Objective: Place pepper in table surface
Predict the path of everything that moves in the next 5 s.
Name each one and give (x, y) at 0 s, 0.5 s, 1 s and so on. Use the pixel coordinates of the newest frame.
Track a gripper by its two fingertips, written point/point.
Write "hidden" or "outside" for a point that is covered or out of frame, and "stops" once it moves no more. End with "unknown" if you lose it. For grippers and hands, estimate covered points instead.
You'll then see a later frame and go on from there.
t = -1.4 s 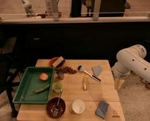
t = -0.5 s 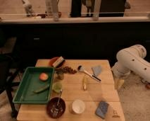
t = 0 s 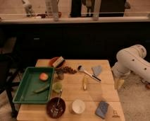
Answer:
robot's right gripper: (116, 88)/(112, 71) (116, 88)/(112, 71) (116, 88)/(112, 71) (109, 87)/(104, 70) (102, 86)/(96, 69) (102, 86)/(96, 69) (102, 88)/(99, 70) (92, 85)/(90, 67) (82, 80)/(79, 64) (73, 79)/(70, 63) (73, 79)/(70, 63)

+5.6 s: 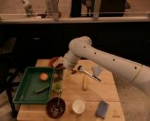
robot's right gripper: (66, 79)/(62, 63) (49, 83)/(43, 67) (40, 90)/(33, 74) (38, 92)/(32, 77) (38, 92)/(32, 78) (38, 95)/(33, 81) (38, 96)/(33, 83) (38, 96)/(33, 83) (40, 97)/(36, 83) (44, 97)/(41, 83) (45, 96)/(42, 83)

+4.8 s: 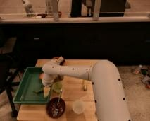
green pepper: (42, 89) (42, 91) (42, 91) (42, 90) (41, 89) (43, 87) (47, 87) (52, 86) (54, 85) (62, 83) (71, 81)
robot's right gripper: (45, 96)/(42, 83) (46, 96)/(43, 85) (44, 92)/(43, 88) (42, 89)/(42, 89) (40, 87)/(39, 86) (45, 85)/(45, 84) (52, 84)/(52, 83) (55, 84)/(55, 83) (55, 84)/(55, 83) (62, 82)/(62, 81) (73, 81)/(73, 80)

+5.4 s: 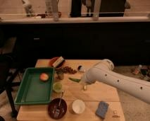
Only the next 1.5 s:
green pepper: (78, 81) (85, 81) (90, 82) (93, 82)
robot's right gripper: (80, 81)/(80, 80) (87, 81)/(87, 80) (92, 82)/(93, 81) (96, 83)/(97, 82)

